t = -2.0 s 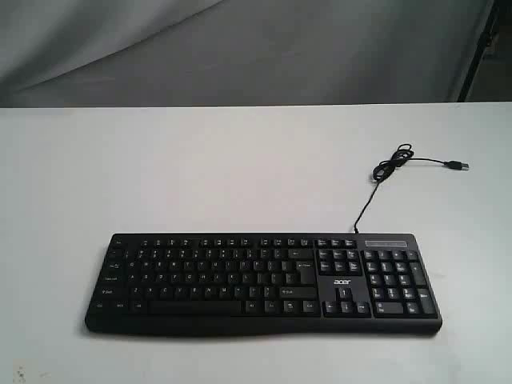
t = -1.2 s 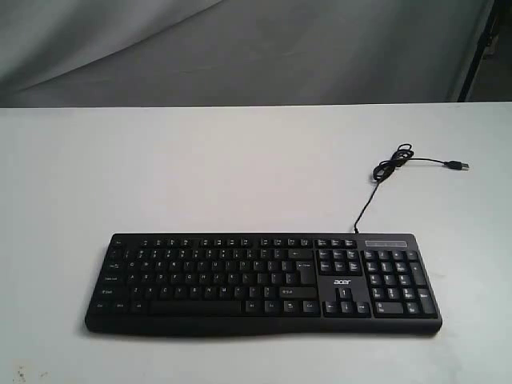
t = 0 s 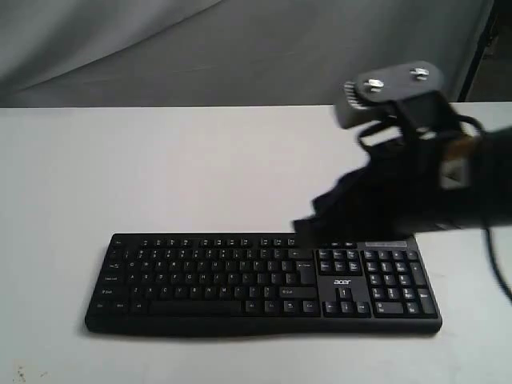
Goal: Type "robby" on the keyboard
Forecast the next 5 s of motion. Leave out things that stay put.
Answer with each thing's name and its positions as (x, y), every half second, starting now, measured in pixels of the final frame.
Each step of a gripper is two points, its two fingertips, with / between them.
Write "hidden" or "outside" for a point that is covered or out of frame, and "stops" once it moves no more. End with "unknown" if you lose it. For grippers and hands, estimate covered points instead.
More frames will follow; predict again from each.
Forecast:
robot's right gripper: (325, 210)/(325, 210) (170, 224)/(170, 224) (165, 239)/(165, 239) (163, 261)/(163, 261) (168, 267)/(168, 267) (169, 259)/(169, 259) (229, 242)/(229, 242) (237, 254)/(237, 254) (238, 257)/(238, 257) (238, 262)/(238, 262) (242, 263)/(242, 263)

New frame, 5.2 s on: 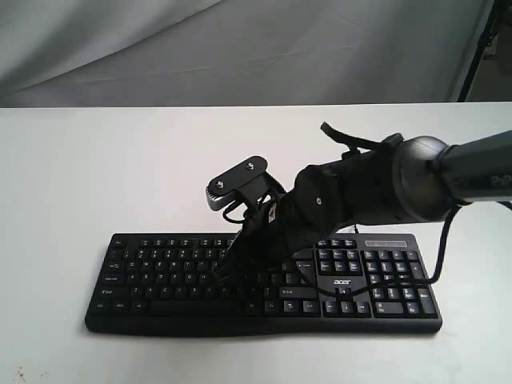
robot's right gripper: (240, 256)/(240, 256) (184, 285)/(184, 285) (185, 286)/(185, 286) (190, 288)/(190, 288) (187, 282)/(187, 282) (191, 290)/(191, 290) (191, 290)/(191, 290) (197, 253)/(197, 253) (199, 241)/(199, 241) (195, 258)/(195, 258) (194, 265)/(194, 265)

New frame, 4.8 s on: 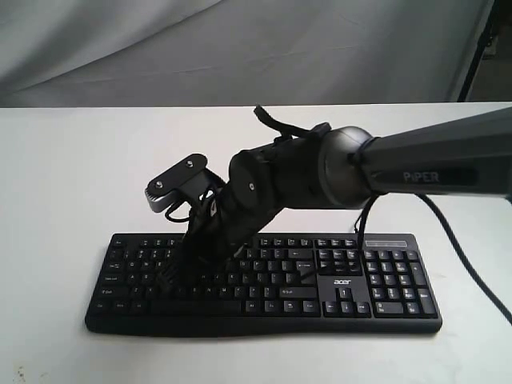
robot's right gripper: (193, 261)/(193, 261) (196, 268)/(196, 268) (190, 235)/(190, 235) (325, 195)/(325, 195) (382, 228)/(382, 228) outside outside outside outside stops

